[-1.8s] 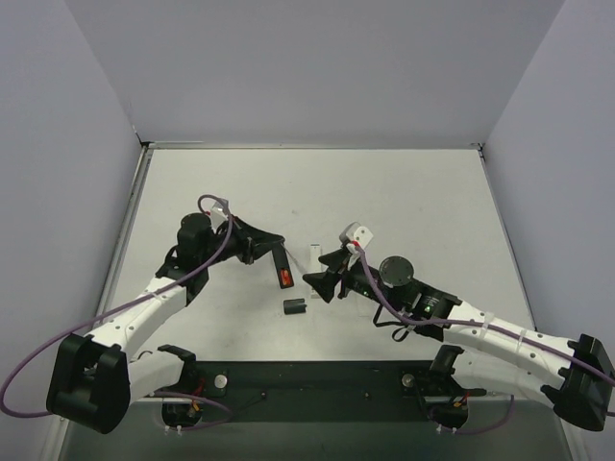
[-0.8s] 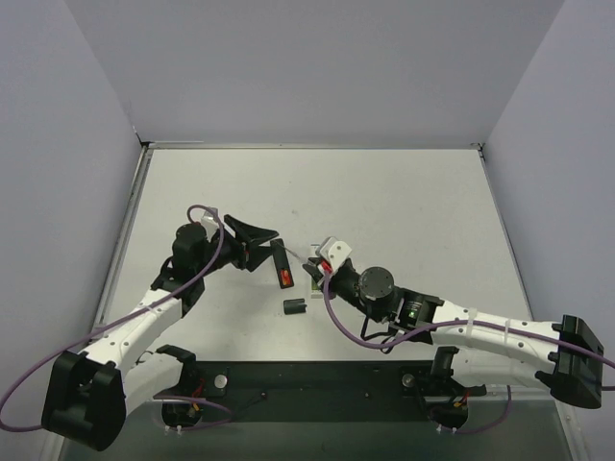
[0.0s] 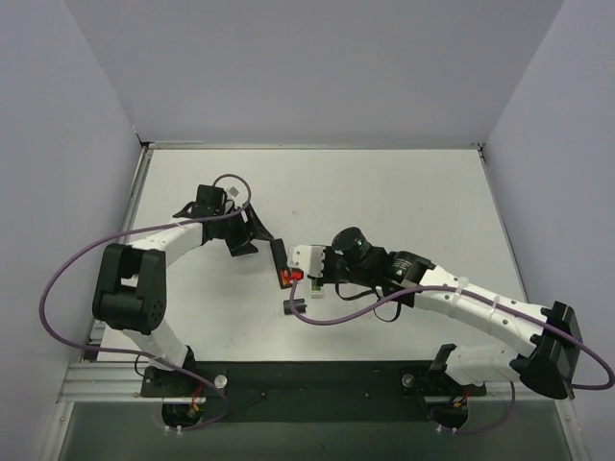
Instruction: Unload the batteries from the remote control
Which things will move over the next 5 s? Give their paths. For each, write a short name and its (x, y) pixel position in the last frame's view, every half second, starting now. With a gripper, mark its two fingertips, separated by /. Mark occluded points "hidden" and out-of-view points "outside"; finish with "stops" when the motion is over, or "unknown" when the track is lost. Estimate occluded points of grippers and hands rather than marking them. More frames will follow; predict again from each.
robot's left gripper: (258, 249)/(273, 238) (266, 258)/(276, 251) (270, 261)/(278, 254) (274, 265)/(281, 259) (277, 264)/(283, 258) (277, 265)/(283, 259) (277, 266)/(282, 262) (277, 265)/(282, 261) (277, 265)/(282, 262) (278, 266)/(281, 263) (283, 269)/(286, 267)
robot's right gripper: (320, 262)/(320, 256) (312, 271)/(311, 265) (301, 271)/(300, 265) (302, 276)/(300, 270) (302, 276)/(299, 271) (301, 275)/(298, 270) (299, 276)/(296, 271) (293, 270)/(289, 265) (289, 271)/(285, 266) (286, 269)/(283, 265) (282, 271)/(279, 266)

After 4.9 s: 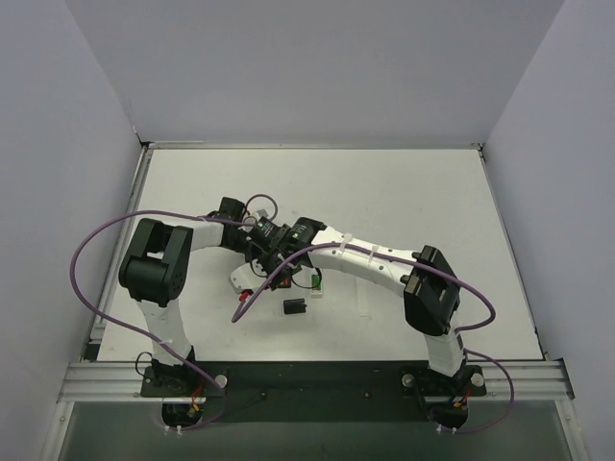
robot's left gripper: (283, 269)/(286, 267) (279, 266)/(282, 264) (270, 261)/(275, 258) (274, 262)/(278, 259) stops
robot's right gripper: (283, 270)/(280, 265) (284, 270)/(281, 264) (284, 269)/(281, 264) (285, 268)/(282, 263) (287, 268)/(285, 263) (289, 268)/(288, 263) (290, 269)/(289, 263) (297, 270)/(297, 264) stops

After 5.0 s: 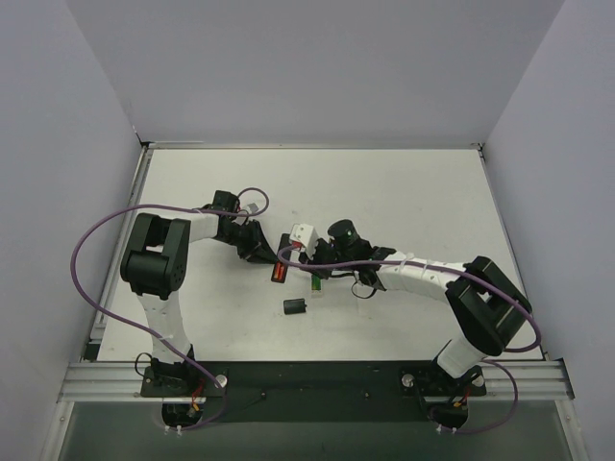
red battery: (277, 271) (277, 271) (277, 271) (275, 272) (273, 272) (271, 272) (269, 272) (274, 277) (274, 280) (261, 283) (247, 287)
thin clear-handled screwdriver: (307, 268) (308, 266) (307, 267) (305, 268) (305, 272) (305, 276) (306, 281) (309, 282) (309, 283) (300, 281) (291, 279)
robot's left gripper: (276, 262)/(278, 260) (276, 262)/(278, 260) (276, 262)/(278, 260) (276, 262)/(278, 260) (276, 262)/(278, 260) (276, 261)/(278, 260) (273, 262)/(282, 261) (271, 269)/(280, 268) (275, 274)/(280, 273) (262, 266)/(269, 262) (222, 257)/(222, 257)
robot's right gripper: (300, 268)/(301, 263) (299, 266)/(301, 261) (297, 265)/(299, 261) (294, 266)/(296, 261) (294, 268)/(296, 263) (298, 273)/(301, 269) (299, 279)/(302, 275) (308, 283)/(311, 279) (310, 284)/(312, 280) (303, 284)/(305, 280) (289, 291)/(291, 286)

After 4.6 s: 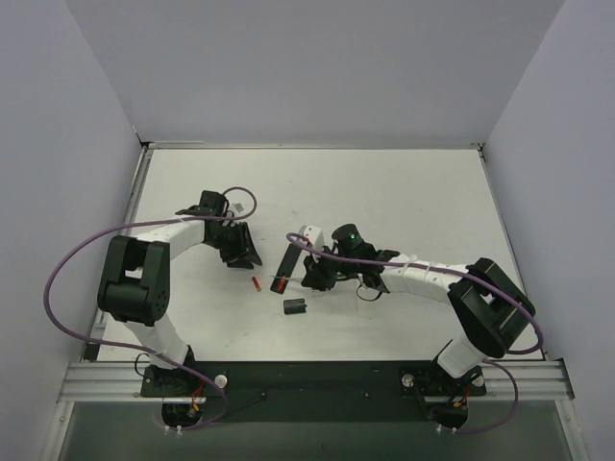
red battery: (256, 283) (244, 288) (235, 293) stops
red battery: (281, 282) (281, 282) (281, 282) (281, 282) (281, 282) (287, 283) (295, 282) (296, 281) (299, 280) (300, 274) (294, 264)
thin clear-handled screwdriver: (297, 279) (289, 279) (288, 276) (304, 275) (321, 275) (338, 271) (346, 267) (333, 282) (323, 296) (320, 295) (326, 286)
robot's left gripper: (253, 266)/(261, 262) (222, 268)/(222, 268) (227, 287)/(227, 287) (227, 285)/(230, 283) (260, 263)/(265, 261) (276, 281)/(280, 279) (286, 289)/(290, 287) (285, 237)/(289, 235) (288, 248)/(292, 246) (278, 260)/(281, 258) (268, 281)/(272, 279)
robot's right gripper: (302, 283)/(304, 279) (287, 293)/(289, 288) (294, 276)/(296, 272) (307, 277)/(310, 273) (323, 278)/(326, 274) (339, 275)/(343, 271) (348, 271)/(353, 268) (330, 282)/(335, 280) (315, 297)/(319, 294) (315, 297)/(320, 294) (325, 290)/(329, 287)

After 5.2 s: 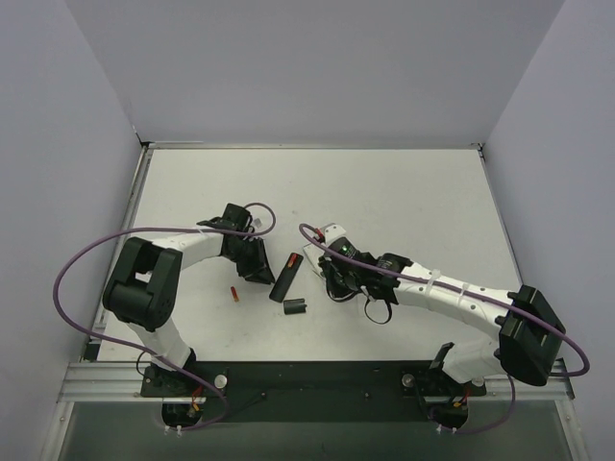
red battery: (291, 260) (291, 260) (291, 260) (291, 260) (291, 260) (291, 260) (291, 260) (291, 260) (291, 260) (300, 233) (297, 231)
thin clear-handled screwdriver: (330, 282) (324, 273) (318, 271) (318, 268) (319, 270) (318, 271) (316, 273) (312, 278) (311, 279) (310, 279) (309, 264)
robot's left gripper: (270, 282)/(274, 280) (270, 257)/(272, 256) (279, 254)/(279, 254) (282, 254)/(282, 254) (286, 255)/(286, 255) stops
robot's right gripper: (328, 286)/(333, 284) (318, 274)/(323, 271) (311, 271)/(316, 269) (308, 270)/(313, 269) (313, 270)/(318, 270) (311, 269)/(315, 269) (309, 270)/(314, 271) (308, 278)/(313, 279) (307, 280)/(311, 281) (306, 283)/(310, 283) (306, 270)/(310, 270)

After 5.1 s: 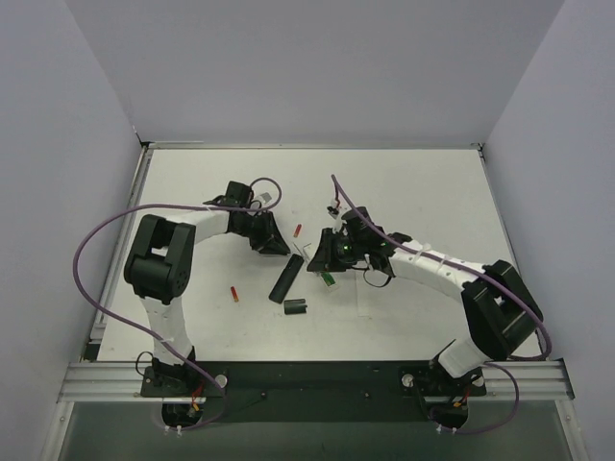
thin clear-handled screwdriver: (309, 262) (342, 271) (345, 267) (348, 285) (345, 288) (343, 291) (339, 290) (335, 287) (332, 282) (330, 278) (326, 257)
robot's left gripper: (287, 253)/(290, 251) (300, 246)/(304, 244) (301, 244)/(307, 242) (297, 256)/(303, 254) (301, 256)/(308, 254) (308, 260)/(314, 259) (311, 264)/(317, 262) (313, 263)/(318, 262) (315, 263)/(320, 262) (316, 264)/(323, 262) (313, 236)/(319, 233)
robot's right gripper: (309, 268)/(313, 268) (338, 276)/(343, 275) (346, 275)/(350, 275) (347, 288)/(351, 289) (343, 292)/(348, 292) (342, 297)/(347, 297) (335, 293)/(340, 294) (329, 291)/(334, 292) (324, 292)/(329, 293) (327, 284)/(332, 285) (327, 265)/(331, 267)

